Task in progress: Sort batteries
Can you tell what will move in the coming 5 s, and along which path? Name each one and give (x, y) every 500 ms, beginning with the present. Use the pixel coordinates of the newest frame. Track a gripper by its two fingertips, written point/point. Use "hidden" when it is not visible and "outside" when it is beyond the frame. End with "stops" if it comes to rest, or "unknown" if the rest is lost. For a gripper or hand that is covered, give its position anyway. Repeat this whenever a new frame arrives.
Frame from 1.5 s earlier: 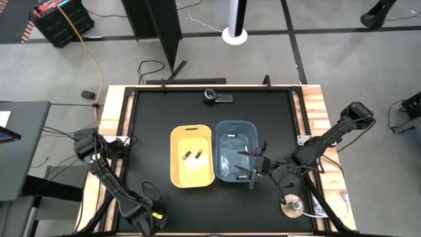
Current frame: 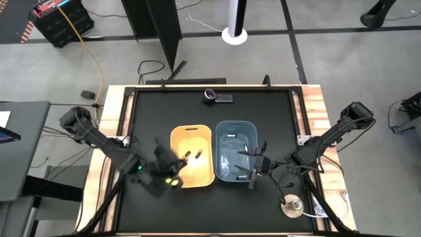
black and copper battery: (185, 161) (187, 154) (190, 147) (191, 142) stops
black and copper battery: (199, 154) (201, 157) (204, 160) (204, 161) (201, 161) (202, 161) (205, 161) stops
left gripper: (185, 163)/(184, 159) (183, 162)/(182, 159) (180, 161)/(180, 159) (177, 157)/(177, 155) (174, 149)/(174, 147) (170, 144)/(170, 143) (166, 146)/(166, 145) (162, 150)/(162, 149) stops
right gripper: (237, 152)/(234, 165) (239, 157)/(236, 166) (240, 162)/(239, 166) (245, 157)/(244, 159) (255, 139)/(254, 141) (260, 134)/(260, 135) (263, 132)/(263, 133) stops

